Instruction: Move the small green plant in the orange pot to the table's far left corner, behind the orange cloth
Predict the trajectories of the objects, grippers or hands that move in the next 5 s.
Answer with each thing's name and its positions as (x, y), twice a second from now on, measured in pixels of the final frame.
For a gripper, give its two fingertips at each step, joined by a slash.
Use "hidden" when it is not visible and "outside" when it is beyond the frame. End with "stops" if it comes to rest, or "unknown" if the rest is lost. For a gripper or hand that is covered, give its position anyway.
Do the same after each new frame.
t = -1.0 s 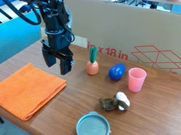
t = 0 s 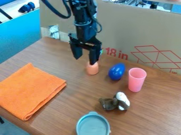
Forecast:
small green plant in orange pot: (92, 63) (93, 63) (95, 63) (93, 62) (75, 49) (49, 41) (36, 41) (34, 46) stops
black robot gripper: (78, 58)/(92, 64) (86, 58)/(100, 62) (93, 61)/(101, 62) (89, 59)/(93, 61) (72, 47)/(76, 48) (46, 39)/(50, 40) (32, 38)/(36, 39) (29, 44)/(34, 45) (29, 46)/(35, 46) (26, 40)/(41, 40) (39, 48)/(55, 51)

